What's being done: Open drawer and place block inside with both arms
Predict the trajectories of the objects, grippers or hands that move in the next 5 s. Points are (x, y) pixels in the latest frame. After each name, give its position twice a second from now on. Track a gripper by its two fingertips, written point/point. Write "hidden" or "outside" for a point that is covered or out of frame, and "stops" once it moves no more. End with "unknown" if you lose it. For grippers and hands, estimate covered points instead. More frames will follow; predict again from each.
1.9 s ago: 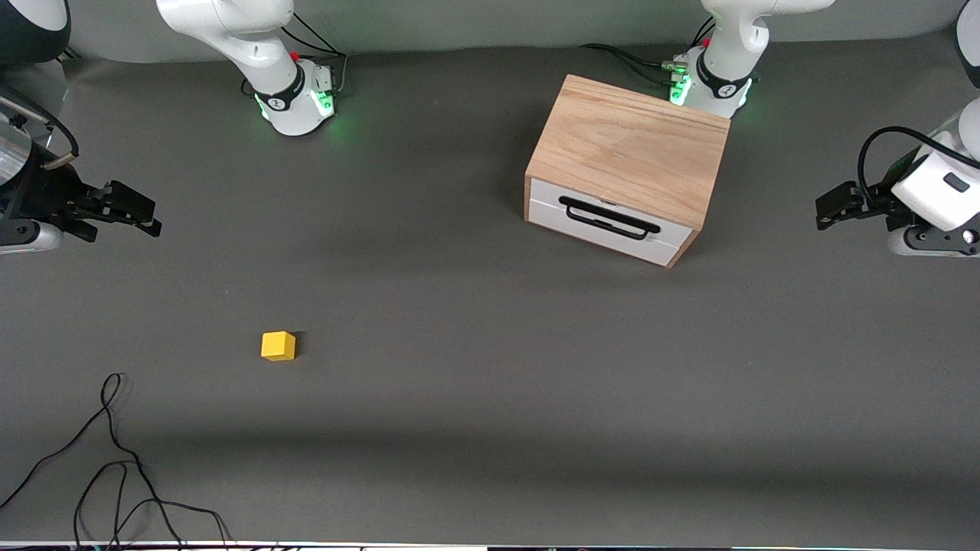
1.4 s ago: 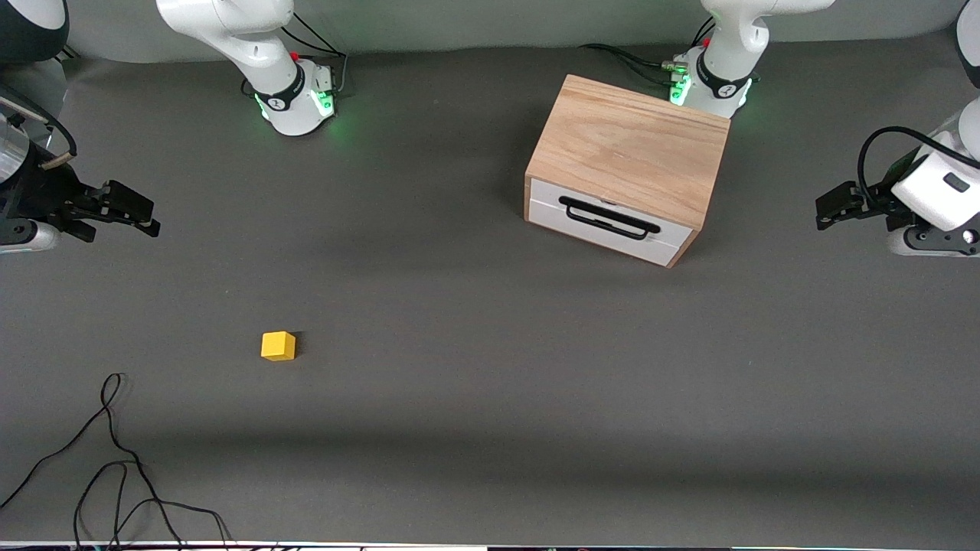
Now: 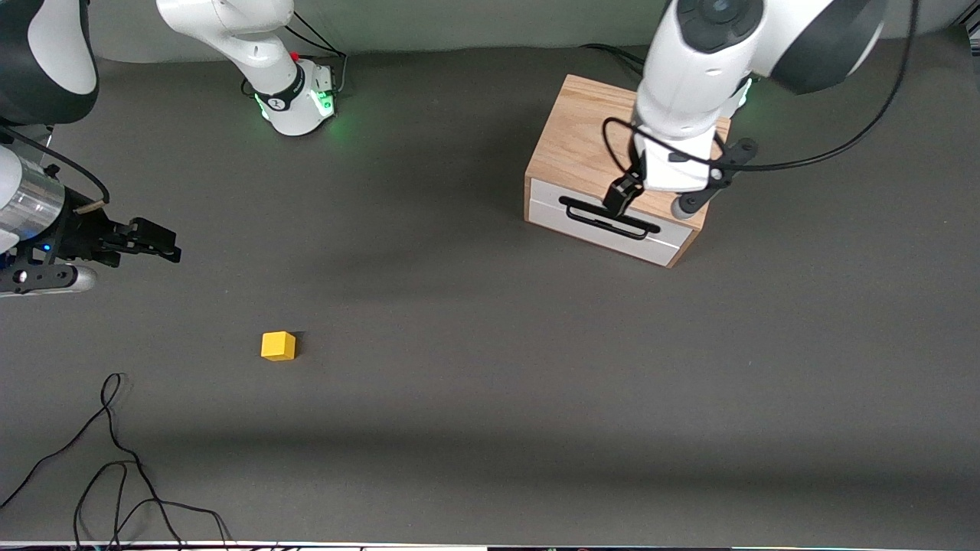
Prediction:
white-fronted wooden drawer: (619, 187) (619, 187) (619, 187) (619, 187) (619, 187) (619, 187) (619, 187) (618, 190) (614, 200) (609, 216) (603, 233)
robot's left gripper: (620, 210)/(659, 172) (610, 220)/(632, 173) (604, 229)/(624, 182) (592, 264)/(609, 221) (594, 263)/(610, 222) (588, 259)/(604, 220) (589, 264)/(604, 225) (587, 272)/(603, 232) (582, 283)/(598, 243) (574, 307)/(591, 267) (568, 325)/(585, 284)
robot's right gripper: (121, 261)/(177, 257) (130, 270)/(185, 266) (142, 286)/(195, 282) (155, 301)/(206, 298) (166, 309)/(216, 306) (173, 316)/(222, 313) (200, 331)/(247, 327) (222, 345)/(265, 341) (242, 350)/(282, 347) (254, 353)/(293, 350) (255, 351)/(294, 348)

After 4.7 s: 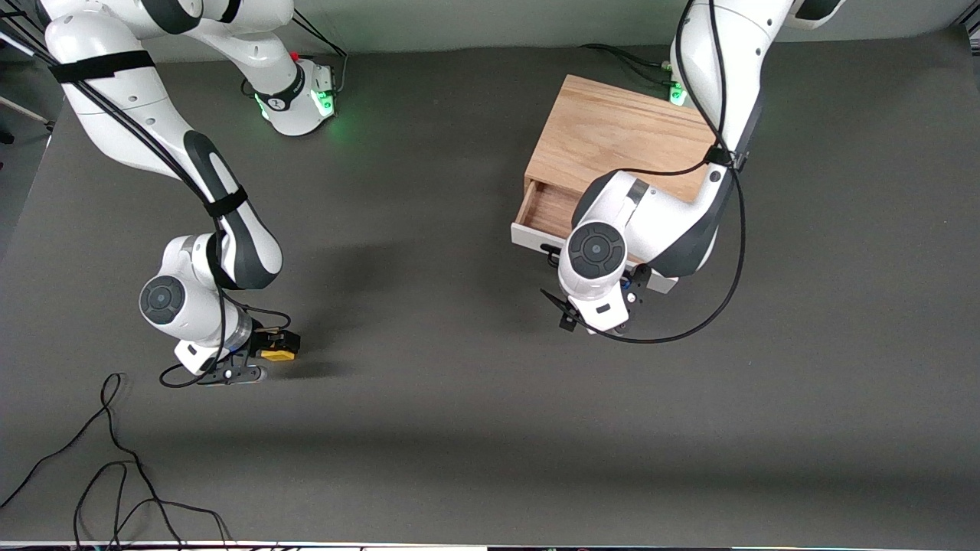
yellow block: (279, 346) (279, 346) (279, 346) (273, 345) (263, 342) (261, 335) (327, 285) (431, 238) hidden hidden hidden
white-fronted wooden drawer: (606, 225) (601, 241) stops
robot's left gripper: (572, 315)/(588, 275) (566, 333)/(582, 292) (564, 347)/(580, 305) (571, 378)/(588, 333) (654, 381)/(684, 336) (757, 335)/(804, 300) (832, 281)/(893, 265) (867, 241)/(934, 239) (860, 219)/(927, 218) (842, 219)/(908, 218) (830, 238)/(896, 238)
robot's right gripper: (255, 353)/(294, 349) (255, 351)/(294, 348) (257, 351)/(294, 348) (264, 352)/(290, 350) (262, 356)/(286, 354) (240, 341)/(269, 338) (303, 288)/(334, 291) (418, 239)/(448, 248) (525, 216)/(554, 222) (554, 228)/(579, 233) (556, 233)/(581, 239)

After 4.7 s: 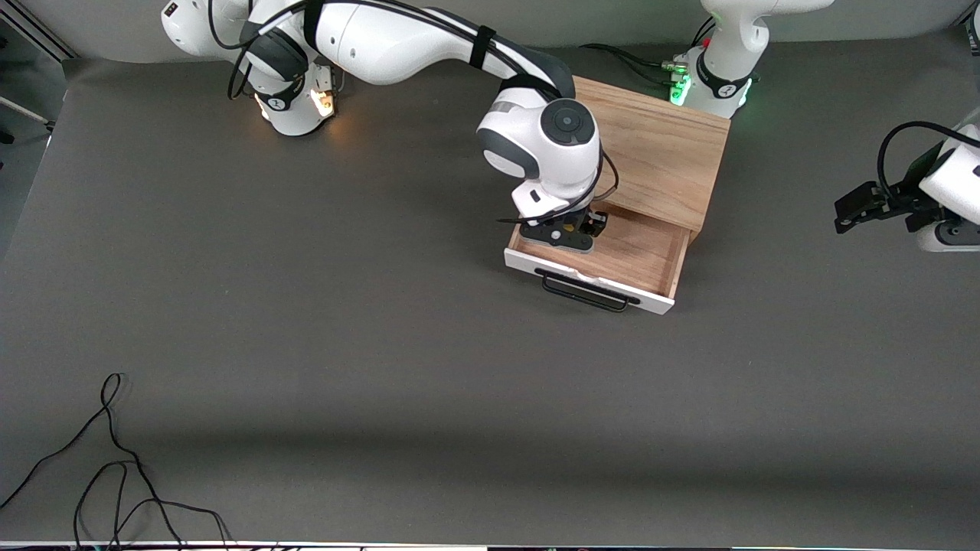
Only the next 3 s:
robot's left gripper: (840, 227)/(907, 226) (823, 244)/(889, 244) (830, 244)/(897, 244) (830, 244)/(896, 244) (828, 242)/(893, 242) stops
robot's right gripper: (556, 232)/(580, 238) (555, 232)/(585, 240) (546, 230)/(590, 242) (470, 231)/(523, 244) (352, 247)/(410, 256) (190, 269)/(244, 278) (130, 263)/(183, 268)

